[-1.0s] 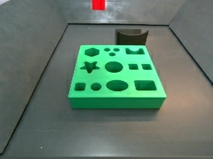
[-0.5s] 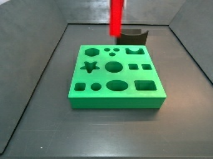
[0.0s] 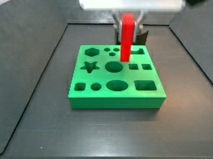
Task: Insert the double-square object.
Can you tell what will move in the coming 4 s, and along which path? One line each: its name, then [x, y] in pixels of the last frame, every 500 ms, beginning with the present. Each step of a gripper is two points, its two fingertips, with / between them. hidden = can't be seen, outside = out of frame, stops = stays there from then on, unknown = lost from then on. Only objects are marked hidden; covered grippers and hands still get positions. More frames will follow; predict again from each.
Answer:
red double-square peg: [127, 37] [133, 42] [139, 47] [141, 48] [143, 50] [143, 50] [144, 53] [142, 57] [139, 62]
robot gripper: [120, 41]/[134, 42] [125, 45]/[138, 47] [130, 48]/[143, 51] [136, 48]/[141, 52] [142, 47]/[139, 53] [140, 47]/[138, 53] [138, 50]/[137, 55] [136, 54]/[135, 60] [133, 59]/[132, 64]

